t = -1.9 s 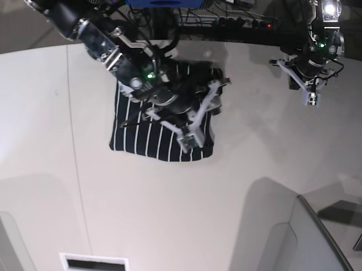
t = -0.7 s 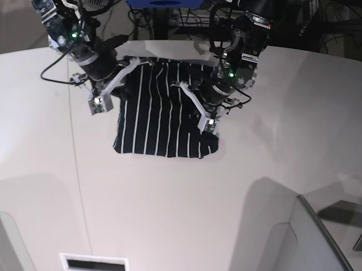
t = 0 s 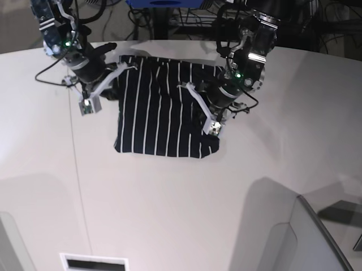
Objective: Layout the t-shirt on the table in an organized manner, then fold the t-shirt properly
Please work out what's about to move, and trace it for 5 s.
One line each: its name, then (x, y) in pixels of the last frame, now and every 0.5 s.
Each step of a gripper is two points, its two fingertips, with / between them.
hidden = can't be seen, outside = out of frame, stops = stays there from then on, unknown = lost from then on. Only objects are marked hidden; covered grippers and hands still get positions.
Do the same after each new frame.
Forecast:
navy striped t-shirt: (168, 107) (168, 107) (168, 106) (168, 106) (168, 105) (167, 106) (167, 106) (167, 106) (170, 104) (167, 107) (161, 111)
robot's left gripper: (196, 113)/(196, 113) (198, 105)/(198, 105) (206, 93)/(206, 93) (208, 98)/(208, 98) (210, 92)/(210, 92) (219, 109)/(219, 109) (250, 78)/(224, 83) (219, 80)/(196, 83) (214, 80)/(211, 80) (218, 111)/(215, 109) (212, 136)/(210, 133)
robot's right gripper: (122, 98)/(121, 98) (134, 144)/(133, 144) (120, 142)/(119, 142) (134, 150)/(133, 150) (152, 116)/(151, 116) (139, 135)/(138, 135) (84, 119)/(84, 119) (80, 116)/(79, 116) (80, 111)/(79, 111) (80, 114)/(79, 114) (79, 114)/(78, 114)

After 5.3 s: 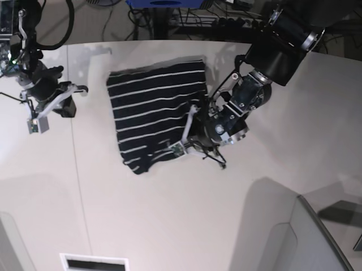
navy striped t-shirt: (158, 113) (149, 112) (148, 111) (148, 111) (148, 111) (148, 111) (147, 111) stops
robot's left gripper: (191, 141)/(189, 138) (176, 145)/(174, 142) (175, 144)/(174, 141) (178, 138)/(176, 135) (181, 139)/(179, 136) (178, 142)/(176, 139) (173, 141)/(172, 138) (175, 142)/(172, 136) (183, 188)/(170, 164) (170, 121)/(170, 120) (179, 82)/(179, 82)
robot's right gripper: (78, 117)/(77, 117) (77, 119)/(77, 119) (74, 122)/(74, 122) (75, 122)/(74, 122) (75, 122)/(74, 122) (76, 121)/(75, 121) (75, 121)/(75, 121) (75, 121)/(75, 121) (76, 120)/(75, 120) (111, 108)/(111, 108) (135, 84)/(134, 84)

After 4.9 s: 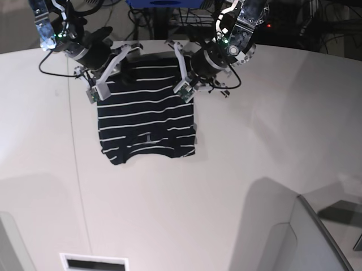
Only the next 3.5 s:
robot's left gripper: (176, 84)/(176, 84) (180, 86)/(180, 85) (206, 73)/(206, 73) (220, 13)/(220, 13) outside (213, 6)/(213, 6) (213, 19)/(213, 19) (223, 3)/(223, 3)
robot's right gripper: (139, 84)/(138, 84) (132, 83)/(132, 83) (114, 61)/(113, 62) (64, 13)/(64, 13) outside (91, 4)/(91, 4) (101, 15)/(101, 15) (107, 14)/(106, 14)

